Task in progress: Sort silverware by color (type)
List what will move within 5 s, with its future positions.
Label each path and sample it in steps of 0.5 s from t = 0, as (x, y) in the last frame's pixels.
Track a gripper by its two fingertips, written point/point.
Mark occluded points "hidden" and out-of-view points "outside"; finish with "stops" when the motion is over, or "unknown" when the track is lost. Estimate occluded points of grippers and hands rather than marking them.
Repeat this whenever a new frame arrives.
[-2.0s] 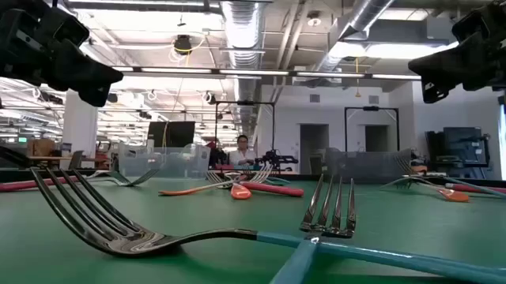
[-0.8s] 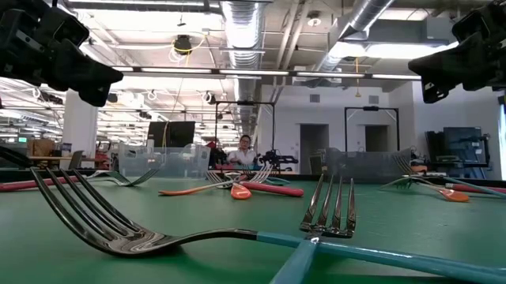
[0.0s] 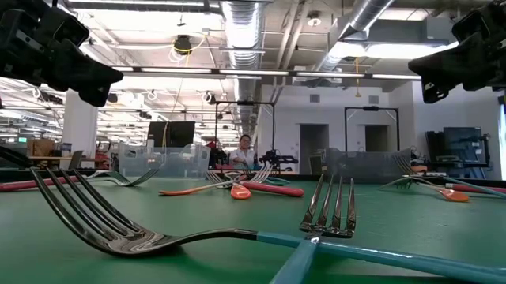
blue-handled fork: (459, 181) (459, 181) (459, 181) (459, 181) (459, 181) (459, 181) (459, 181) (458, 181) (454, 181) (461, 182) (491, 184)
red-handled fork: (452, 186) (452, 186) (452, 186) (452, 186) (452, 186) (452, 186) (452, 186) (452, 186) (452, 186) (455, 187) (468, 188)
robot's left gripper: (119, 78)/(119, 78) (119, 78)/(119, 78) (120, 76)/(120, 76) (118, 72)/(118, 72) (121, 56)/(121, 56) (135, 77)/(135, 77) (158, 89)/(158, 89) (159, 99)/(159, 99) stops
robot's right gripper: (415, 64)/(411, 68) (415, 64)/(411, 68) (414, 58)/(410, 61) (414, 57)/(410, 63) (393, 96)/(393, 100) (415, 144)/(419, 149) (431, 161)/(437, 166) (436, 183)/(443, 185) (427, 170)/(429, 171) (460, 178)/(463, 181) (500, 178)/(503, 180)

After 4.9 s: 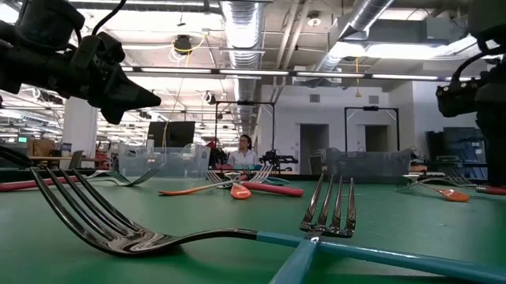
blue-handled fork: (492, 184) (489, 183) (487, 183) (486, 182) (486, 182) hidden hidden (472, 159) (406, 125) (364, 125) (354, 140)
robot's left gripper: (160, 101)/(160, 101) (159, 106)/(159, 106) (159, 108)/(159, 108) (155, 119)/(155, 119) (156, 119)/(156, 119) (156, 118)/(156, 118) (161, 95)/(161, 95) (149, 123)/(149, 123) (156, 104)/(156, 104) (153, 87)/(153, 87) (145, 117)/(145, 117)
robot's right gripper: (501, 184)/(504, 187) outside (477, 177)/(483, 178) (480, 201)/(486, 199) (478, 175)/(484, 175) outside outside (471, 180)/(471, 180) (373, 109)/(373, 108) (339, 107)/(339, 107) (342, 138)/(342, 137)

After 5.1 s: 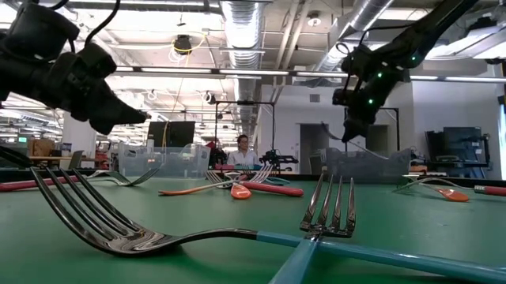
robot's left gripper: (143, 120)/(143, 120) (150, 61)/(150, 61) (131, 58)/(131, 58) (133, 74)/(133, 74) stops
robot's right gripper: (343, 143)/(344, 141) (350, 134)/(355, 131) (334, 103)/(338, 104) (325, 87)/(330, 89) (319, 77)/(324, 81) stops

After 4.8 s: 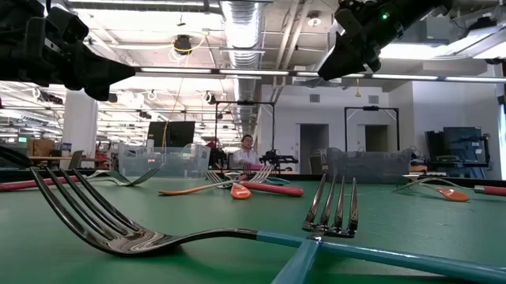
robot's right gripper: (318, 74)/(324, 78) (318, 74)/(324, 78) (320, 78)/(326, 82) (321, 78)/(327, 82) (321, 78)/(326, 82) (364, 119)/(370, 119) (427, 120)/(428, 122) (462, 107)/(459, 113) (489, 156)/(483, 155) (468, 162)/(472, 155) (379, 149)/(391, 147)

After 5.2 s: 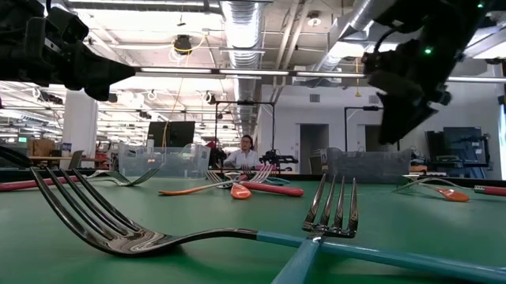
orange-handled fork: (436, 189) (436, 189) (436, 189) (425, 185) (377, 159) (317, 128) (255, 96) (251, 80) (253, 71) (251, 73) (213, 89)
red-handled fork: (468, 188) (468, 188) (468, 188) (468, 188) (452, 186) stops
robot's left gripper: (133, 74)/(133, 74) (133, 74)/(133, 74) (134, 74)/(134, 74) (134, 73)/(134, 73) (134, 74)/(134, 74) (134, 59)/(134, 59) (134, 47)/(134, 47) (168, 52)/(161, 39) (202, 26)/(193, 8) (199, 26)/(198, 25) (192, 68)/(192, 68)
robot's right gripper: (383, 145)/(393, 143) (415, 177)/(429, 173) (418, 185)/(433, 183) (393, 184)/(397, 184) (347, 154)/(348, 155) (281, 91)/(281, 91) (242, 83)/(242, 83) (236, 64)/(236, 64) (237, 55)/(237, 55) (236, 54)/(236, 54) (305, 61)/(309, 62)

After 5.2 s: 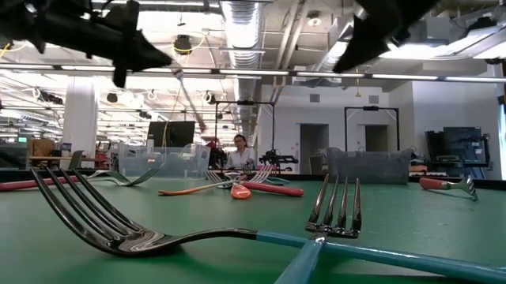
orange-handled fork: (189, 99) (164, 124) (164, 148) stops
red-handled fork: (448, 185) (448, 185) (448, 185) (448, 185) (448, 185) (448, 185) (448, 185) (448, 185) (448, 185) (441, 185) (311, 83)
robot's left gripper: (170, 62)/(170, 62) (155, 96)/(155, 96) (168, 121)/(170, 120) (194, 109)/(203, 107) (203, 67)/(207, 59) (203, 84)/(204, 76) (210, 74)/(210, 65) (208, 78)/(212, 69) (208, 79)/(213, 71) (209, 78)/(213, 69) (240, 66)/(243, 52)
robot's right gripper: (333, 74)/(337, 75) (356, 112)/(361, 113) (351, 115)/(357, 117) (352, 116)/(358, 119) (373, 128)/(379, 135) (388, 112)/(393, 117) (448, 97)/(447, 97) (447, 154)/(455, 153) (441, 181)/(456, 180) (450, 197)/(455, 196) (308, 87)/(308, 88)

